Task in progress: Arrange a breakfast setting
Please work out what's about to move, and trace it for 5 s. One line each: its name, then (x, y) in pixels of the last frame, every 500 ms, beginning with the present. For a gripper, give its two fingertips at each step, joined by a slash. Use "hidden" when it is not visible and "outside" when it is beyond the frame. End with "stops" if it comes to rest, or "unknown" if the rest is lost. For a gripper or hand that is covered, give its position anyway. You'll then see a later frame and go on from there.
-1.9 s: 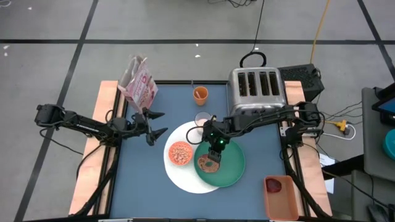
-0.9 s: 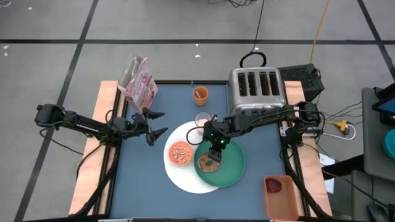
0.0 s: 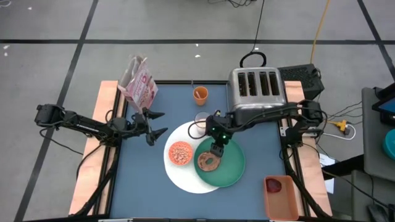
robot's right gripper: (211, 152)/(213, 148) (221, 151)/(223, 146) (229, 164)/(230, 157) (233, 172)/(234, 164) (239, 181)/(241, 170) (245, 190)/(248, 177) (267, 200)/(271, 184) (279, 199)/(282, 182) (283, 202)/(284, 184) (280, 202)/(279, 184) (280, 201)/(279, 183)

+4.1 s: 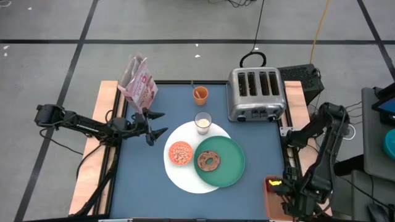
robot's right gripper: (283, 203)/(283, 184) (279, 202)/(278, 184) (282, 200)/(282, 183) (276, 196)/(276, 178) (273, 196)/(274, 179) (272, 195)/(272, 178) (276, 197)/(277, 180) (274, 197)/(276, 183) (275, 198)/(275, 186) (282, 202)/(282, 189) (280, 200)/(281, 187)

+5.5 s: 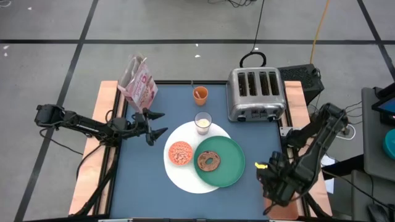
dark red apple: hidden (245, 162) (236, 158) (232, 155) (234, 152) (231, 154) (228, 156) stops
robot's right gripper: (264, 181)/(267, 168) (245, 167)/(249, 155) (232, 166)/(235, 154) (228, 161)/(227, 150) (231, 157)/(230, 147) (228, 160)/(227, 150) (225, 163)/(224, 153) stops

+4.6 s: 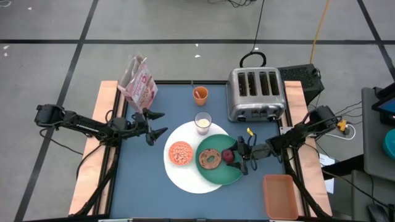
dark red apple: (228, 156) (228, 156) (227, 157) (227, 154) (228, 150) (228, 146) stops
robot's left gripper: (165, 115)/(168, 128) (165, 115)/(168, 128) (165, 115)/(168, 128) (165, 115)/(168, 128) (165, 115)/(168, 128) (171, 108)/(174, 122) (182, 100)/(191, 113) (186, 95)/(196, 99) (185, 95)/(194, 96) (191, 96)/(203, 96) (195, 93)/(210, 92)
robot's right gripper: (225, 164)/(225, 152) (226, 165)/(225, 151) (225, 165)/(224, 151) (226, 163)/(224, 147) (234, 156)/(230, 139) (241, 149)/(238, 131) stops

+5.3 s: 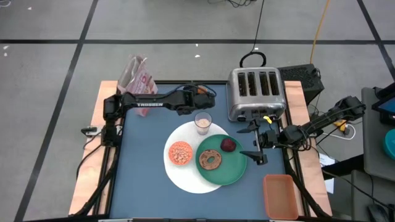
robot's left gripper: (191, 96)/(206, 95) (188, 92)/(202, 91) (186, 90)/(200, 88) (185, 87)/(199, 84) (185, 87)/(199, 84) (187, 86)/(197, 84) (190, 88)/(200, 85) (190, 87)/(200, 85) (191, 87)/(198, 85) stops

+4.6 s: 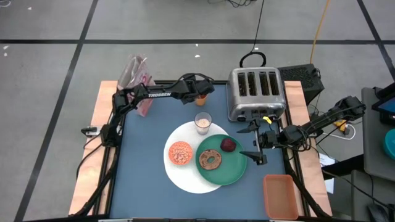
robot's left gripper: (193, 86)/(197, 85) (194, 86)/(197, 86) (194, 86)/(196, 85) (195, 85)/(195, 85) (196, 87)/(196, 87) (198, 82)/(199, 82) (200, 77)/(201, 77) (197, 79)/(198, 79) (185, 81)/(185, 81) (179, 95)/(179, 95) (160, 108)/(161, 108)

